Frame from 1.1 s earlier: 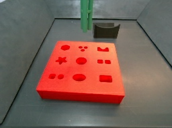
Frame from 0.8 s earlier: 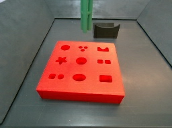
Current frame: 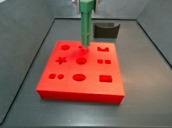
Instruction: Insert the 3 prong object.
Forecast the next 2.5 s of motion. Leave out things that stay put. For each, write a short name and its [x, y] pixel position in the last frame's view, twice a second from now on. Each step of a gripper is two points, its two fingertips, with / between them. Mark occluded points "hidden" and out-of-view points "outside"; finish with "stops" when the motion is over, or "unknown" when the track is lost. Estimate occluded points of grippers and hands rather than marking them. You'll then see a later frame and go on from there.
green three-prong peg: [87, 21] [83, 26] [87, 26] [84, 29] [82, 32] [81, 34]
gripper: [79, 14]/[96, 14] [75, 19]/[91, 18] [79, 19]/[95, 18] [77, 22]/[93, 21] [76, 26]/[91, 24] [74, 28]/[89, 26]

